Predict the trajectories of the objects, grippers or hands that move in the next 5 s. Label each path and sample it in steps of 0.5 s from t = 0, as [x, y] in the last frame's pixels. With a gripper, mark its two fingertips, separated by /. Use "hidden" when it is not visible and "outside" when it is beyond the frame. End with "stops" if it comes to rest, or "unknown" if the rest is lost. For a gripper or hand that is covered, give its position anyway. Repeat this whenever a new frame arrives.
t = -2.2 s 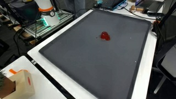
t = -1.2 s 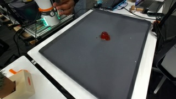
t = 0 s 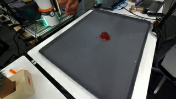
wooden stick: [58, 7] [58, 7] [58, 7] [58, 7] [58, 7] [62, 8] [74, 13] [89, 20] [97, 28] [101, 31] [102, 32]
gripper: outside outside outside outside outside outside [70, 7]/[72, 6] [86, 17]/[87, 16] [94, 27]/[94, 25] [97, 31]/[98, 29] [98, 32]/[99, 30]

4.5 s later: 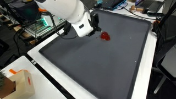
wooden stick: [101, 31] [102, 32] [103, 32] [106, 28] [108, 23] [109, 22] [109, 22] [109, 22] [106, 23] [102, 26] [98, 29]
gripper: [97, 31]/[98, 29] [98, 32]/[99, 30] [100, 32]/[100, 30] [103, 28]/[104, 26] [107, 20]/[108, 18] [110, 17]/[110, 16] [110, 17]/[111, 17] [110, 17]/[111, 16] [107, 18]/[108, 18] [103, 21]/[104, 21] [101, 23]/[102, 24]

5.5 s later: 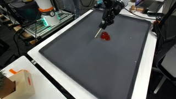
wooden stick: [98, 32] [99, 34] [102, 35] [104, 34] [107, 28] [110, 23] [109, 20] [108, 17] [107, 15] [107, 15] [107, 18]
gripper: [102, 27]/[102, 28] [102, 29]/[103, 30] [103, 30]/[104, 31] [108, 29]/[108, 29] [113, 24]/[114, 25] [113, 17]/[113, 17] [109, 12]/[110, 11] [108, 10]/[109, 10] [108, 10]/[109, 9] [108, 10]/[109, 9] [108, 12]/[109, 11]

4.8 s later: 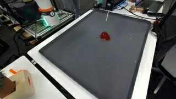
wooden stick: [107, 16] [106, 20] [106, 24] [105, 28] [104, 31] [104, 33] [104, 33] [104, 33] [105, 32] [106, 27] [108, 22]
gripper: [108, 10]/[109, 9] [107, 16]/[108, 15] [106, 22]/[106, 22] [105, 26]/[105, 25] [105, 27]/[105, 26] [104, 30]/[105, 29] [104, 31]/[105, 30] [104, 31]/[105, 30] [106, 29]/[106, 28] [107, 24]/[107, 23] [108, 18]/[108, 17]

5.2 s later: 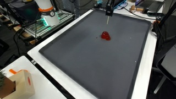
wooden stick: [108, 20] [109, 17] [111, 18] [112, 20] [113, 23] [113, 28] [112, 31] [111, 33] [111, 33] [109, 34] [107, 35]
gripper: [108, 16]/[109, 15] [109, 12]/[110, 11] [110, 12]/[111, 11] [113, 17]/[113, 15] [113, 21]/[113, 19] [114, 24]/[114, 23] [114, 26]/[114, 25] [113, 28]/[114, 26] [113, 28]/[113, 27] [112, 30]/[113, 28] [111, 30]/[111, 29]

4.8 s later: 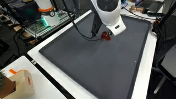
wooden stick: [107, 35] [106, 35] [109, 30] [114, 26] [113, 28] [107, 34] [103, 37] [99, 38] [94, 38] [95, 39] [95, 40]
gripper: [111, 30]/[112, 29] [111, 30]/[111, 28] [113, 26]/[113, 24] [116, 21]/[117, 19] [112, 25]/[113, 24] [107, 30]/[108, 29] [105, 33]/[106, 33] [99, 35]/[100, 35] [95, 34]/[97, 34] [96, 34]/[98, 35] [97, 36]/[99, 36]

